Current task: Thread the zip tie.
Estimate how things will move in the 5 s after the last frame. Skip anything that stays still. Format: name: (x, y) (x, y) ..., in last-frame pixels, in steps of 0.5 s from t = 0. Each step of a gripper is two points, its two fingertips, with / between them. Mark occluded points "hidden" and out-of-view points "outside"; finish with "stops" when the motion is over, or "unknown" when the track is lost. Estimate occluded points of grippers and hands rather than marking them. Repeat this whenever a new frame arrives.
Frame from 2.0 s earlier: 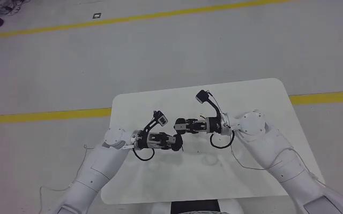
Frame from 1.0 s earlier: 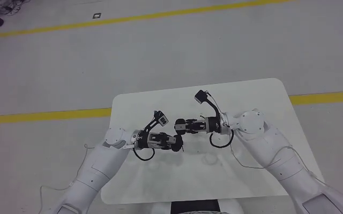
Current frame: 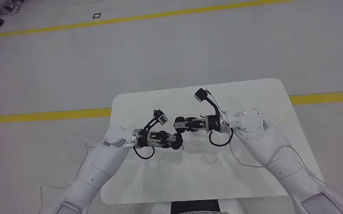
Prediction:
black zip tie: (181, 136) (180, 134) (180, 118) (183, 107) (186, 106) (190, 106) (192, 107) (191, 108) (189, 110) (188, 112) (187, 112)
robot's left gripper: (183, 139)/(183, 139) (184, 142)/(177, 132) (177, 135)/(163, 124) (169, 134)/(153, 124) (168, 128)/(153, 120) (167, 121)/(158, 114) (170, 118)/(162, 111) (170, 115)/(162, 107) (174, 117)/(168, 107) (181, 113)/(173, 102) (174, 114)/(166, 104)
robot's right gripper: (174, 126)/(174, 126) (174, 123)/(174, 123) (179, 105)/(179, 105) (183, 98)/(183, 98) (193, 96)/(193, 97) (200, 98)/(200, 99) (196, 102)/(196, 102) (198, 101)/(198, 101) (196, 102)/(196, 102) (194, 106)/(194, 106) (198, 103)/(198, 103)

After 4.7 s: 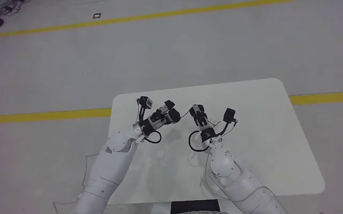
robot's left gripper: (179, 113)/(171, 102) (178, 116)/(171, 106) (183, 116)/(176, 105) (183, 114)/(175, 103) (183, 112)/(176, 102) (184, 110)/(179, 102) (184, 110)/(180, 103) (186, 111)/(182, 104) (186, 109)/(183, 103) stops

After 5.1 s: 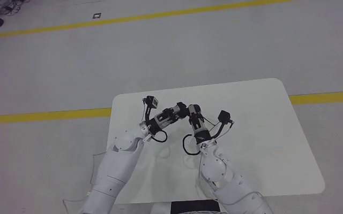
black zip tie: (182, 112) (182, 111) (182, 112) (182, 112) (182, 112) (182, 112) (176, 114) (168, 117) (153, 124) (149, 127) (149, 127)
robot's left gripper: (186, 107)/(184, 104) (184, 106)/(183, 105) (184, 107)/(184, 106) (186, 109)/(185, 107) (185, 108)/(185, 108) (185, 108)/(185, 108) (179, 110)/(179, 110) (166, 115)/(166, 115) (155, 119)/(155, 119) (152, 123)/(151, 123) (152, 123)/(151, 123)
robot's right gripper: (191, 105)/(191, 105) (191, 105)/(191, 105) (190, 105)/(191, 105) (190, 105)/(190, 106) (190, 105)/(190, 106) (189, 104)/(192, 106) (202, 98)/(208, 109) (205, 99)/(212, 109) (197, 104)/(212, 111) (191, 107)/(215, 112) (191, 118)/(219, 119)

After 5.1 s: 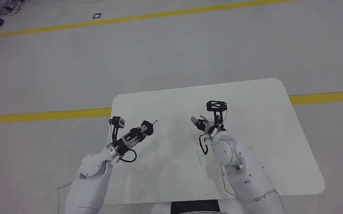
black zip tie: (208, 121) (208, 121) (208, 121) (208, 121) (208, 121) (209, 121) (212, 122) (214, 122) (216, 123) stops
robot's right gripper: (190, 118)/(218, 120) (188, 118)/(216, 119) (185, 128)/(214, 128) (185, 123)/(212, 129) (190, 121)/(214, 130) (195, 120)/(219, 130) (198, 121)/(221, 130) (204, 124)/(217, 129) (206, 124)/(218, 129) (208, 125)/(218, 129) (212, 124)/(220, 128)

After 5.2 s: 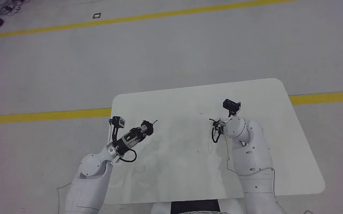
black zip tie: (149, 127) (149, 127) (149, 127) (149, 127) (149, 127) (149, 127) (155, 126) (162, 122) (168, 125) (173, 128) (174, 129)
black zip tie: (217, 127) (217, 127) (217, 127) (217, 126) (219, 122) (209, 117) (207, 105) (201, 105) (190, 106) (188, 109) (188, 111)
robot's left gripper: (152, 123)/(151, 123) (152, 123)/(151, 123) (152, 123)/(151, 123) (152, 123)/(151, 123) (152, 123)/(151, 123) (152, 123)/(151, 123) (157, 122)/(157, 122) (166, 117)/(166, 117) (170, 120)/(170, 120) (179, 124)/(179, 124) (180, 125)/(180, 125)
robot's right gripper: (213, 125)/(220, 129) (213, 127)/(219, 130) (214, 128)/(217, 129) (216, 128)/(216, 128) (218, 123)/(218, 124) (203, 116)/(203, 116) (206, 103)/(206, 103) (197, 106)/(197, 106) (191, 103)/(191, 103) (185, 111)/(186, 111) (186, 111)/(186, 111)

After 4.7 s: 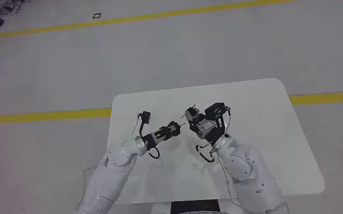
black zip tie: (175, 128) (174, 129) (167, 130) (166, 124) (165, 119) stops
black zip tie: (188, 111) (188, 111) (196, 106) (200, 107) (203, 107) (203, 106) (194, 111) (185, 117) (180, 114) (180, 112) (180, 111)
robot's left gripper: (180, 125)/(180, 125) (178, 126)/(178, 126) (171, 127)/(171, 127) (171, 122)/(171, 122) (169, 116)/(169, 116) stops
robot's right gripper: (186, 111)/(186, 111) (186, 111)/(186, 111) (194, 106)/(194, 106) (201, 107)/(201, 107) (200, 108)/(201, 108) (202, 105)/(202, 104) (191, 111)/(191, 111) (181, 117)/(181, 116) (176, 114)/(176, 114) (178, 110)/(178, 110) (178, 110)/(178, 110)

